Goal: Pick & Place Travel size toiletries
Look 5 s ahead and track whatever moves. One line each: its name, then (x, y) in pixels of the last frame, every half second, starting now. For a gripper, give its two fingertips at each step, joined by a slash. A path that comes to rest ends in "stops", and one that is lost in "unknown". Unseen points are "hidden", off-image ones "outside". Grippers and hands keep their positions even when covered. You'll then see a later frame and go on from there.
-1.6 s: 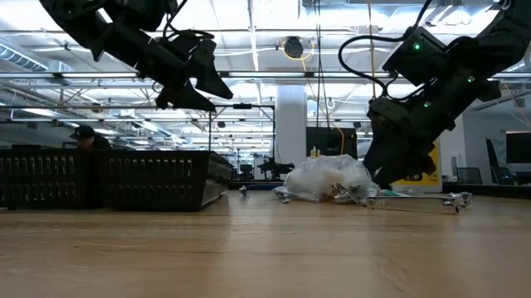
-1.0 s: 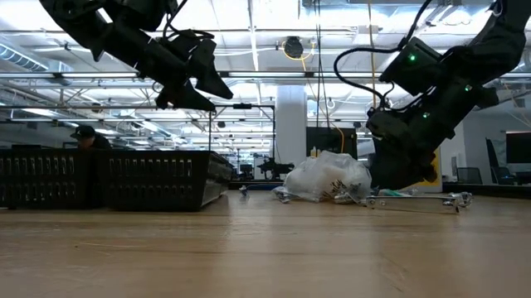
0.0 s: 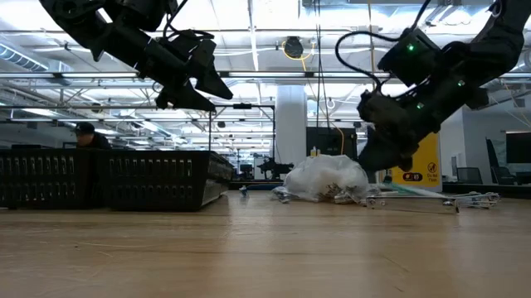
wrapped green and white toothbrush: (406, 190) (381, 149) (357, 109) (342, 84) (342, 82) (327, 82) (260, 91) hidden hidden hidden hidden
robot's left gripper: (217, 108)/(233, 98) (218, 108)/(234, 95) (264, 106)/(276, 84) (332, 92)/(344, 65) (344, 88)/(359, 68) (346, 74)/(347, 72) (270, 94)/(271, 94) (163, 125)/(164, 124) (150, 138)/(156, 135) (157, 129)/(173, 119) (190, 102)/(204, 89)
robot's right gripper: (350, 172)/(350, 172) (326, 92)/(326, 92) (322, 45)/(322, 45) (322, 46)/(322, 46) (322, 41)/(322, 41) (323, 51)/(322, 53) (328, 58)/(326, 68) (331, 62)/(330, 70) (331, 65)/(331, 73) (334, 79)/(333, 86) (352, 152)/(354, 150)

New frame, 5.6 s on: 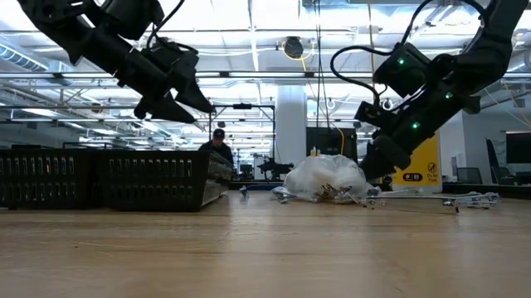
bag of cotton balls: (341, 176) (341, 176) (338, 135) (335, 94) (355, 55) (377, 33) (377, 32) (374, 33) (371, 34) (353, 35) (278, 49)
robot's left gripper: (197, 121)/(213, 112) (199, 120)/(214, 111) (200, 119)/(215, 110) (227, 94)/(236, 76) (292, 55)/(293, 57) (334, 22)/(332, 22) outside outside (361, 3)/(359, 3) outside (275, 30)/(275, 30)
robot's right gripper: (350, 182)/(353, 178) (354, 182)/(354, 182) (343, 139)/(343, 139) (331, 94)/(331, 94) (363, 39)/(362, 39) (373, 27)/(373, 27) (365, 30)/(365, 30) (365, 28)/(365, 28) (365, 26)/(365, 26) (371, 40)/(360, 50) (355, 88)/(344, 105)

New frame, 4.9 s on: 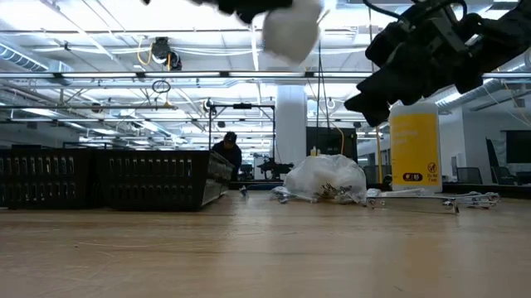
bag of cotton balls: (293, 28) (219, 132) (211, 144) (205, 153) hidden hidden hidden hidden hidden hidden hidden
bag labelled Vanity Pack: (332, 179) (332, 179) (332, 179) (332, 179) (332, 179) (332, 179) (332, 177) (335, 170) (333, 136) (332, 102) (330, 74)
robot's left gripper: (291, 6)/(291, 6) (222, 113)/(222, 113) (207, 138)/(208, 137) (199, 146)/(210, 138) (201, 112)/(214, 104) (209, 108)/(219, 98) (210, 106)/(220, 95) (210, 106)/(220, 96) (215, 103)/(222, 91) (264, 76)/(267, 72) (303, 85)/(307, 85)
robot's right gripper: (356, 88)/(344, 104) (354, 88)/(343, 103) (352, 90)/(342, 105) (353, 91)/(343, 106) (350, 101)/(342, 114) (358, 142)/(351, 148) (349, 169)/(342, 172) (349, 160)/(346, 161) (344, 82)/(344, 82) (342, 67)/(342, 67) (343, 74)/(343, 74)

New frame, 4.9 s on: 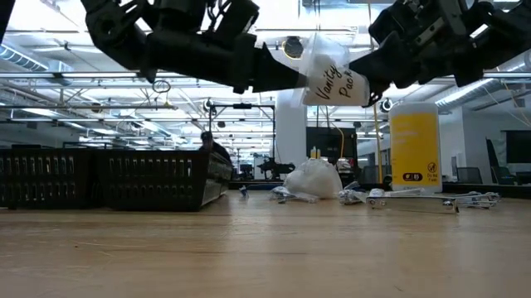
bag labelled Vanity Pack: (330, 74) (328, 72) (325, 69) (338, 86) (373, 130) (409, 175) (429, 186) (434, 187) (430, 186) (391, 83) (374, 24)
robot's left gripper: (303, 82)/(308, 82) (297, 87)/(300, 90) (302, 73)/(305, 73) (303, 71)/(305, 71) (302, 61)/(302, 61) (262, 53)/(262, 53) (268, 89)/(268, 89) (269, 95)/(269, 95) (269, 95)/(269, 95) (281, 65)/(281, 65) (320, 19)/(321, 18)
robot's right gripper: (342, 70)/(342, 70) (346, 90)/(346, 90) (337, 64)/(337, 64) (337, 66)/(337, 66) (341, 74)/(339, 77) (345, 65)/(334, 79) (417, 159)/(398, 165) (435, 183)/(421, 185) (428, 186)/(428, 186) (361, 68)/(361, 69) (363, 33)/(363, 33)

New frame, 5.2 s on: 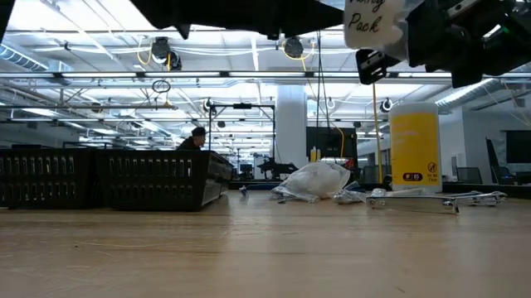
bag labelled Vanity Pack: (375, 18) (390, 10) (390, 11) (389, 16) (341, 41) (282, 72) (231, 101) (219, 123) (207, 144) (202, 153) (203, 153)
robot's left gripper: (343, 17)/(345, 17) outside outside outside outside outside (220, 103)/(221, 103) (201, 138)/(203, 137) (191, 152)/(202, 140) (199, 129)/(211, 115) (205, 96)/(214, 82)
robot's right gripper: (371, 17)/(371, 17) (385, 3)/(385, 3) (385, 4)/(385, 4) (385, 7)/(385, 7) (391, 8)/(381, 16) (355, 71)/(338, 89) (350, 83)/(338, 99) (350, 85)/(338, 101) (352, 90)/(339, 106) (354, 96)/(341, 111) (341, 151)/(335, 154)

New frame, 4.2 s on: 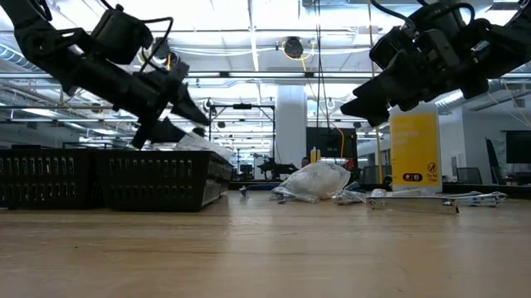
bag of cotton balls: (316, 180) (312, 181) (308, 182) (304, 183) (299, 179) (295, 145) (292, 85) (293, 67) (295, 58) (295, 53) (295, 47)
robot's left gripper: (198, 141)/(211, 124) (201, 111)/(211, 98) (205, 99)/(214, 85) (203, 106)/(213, 93) (203, 106)/(213, 93) (202, 112)/(211, 100) (213, 94)/(216, 79) (256, 72)/(254, 70) (266, 83)/(263, 84) (270, 60)/(270, 59) (269, 59)/(271, 59)
robot's right gripper: (353, 93)/(340, 109) (351, 122)/(343, 130) (332, 172)/(327, 173) (328, 179)/(326, 177) (328, 179)/(328, 179) (319, 121)/(319, 121) (324, 66)/(324, 66) (321, 38)/(321, 38) (322, 29)/(322, 29) (320, 21)/(320, 21) (320, 20)/(320, 20)

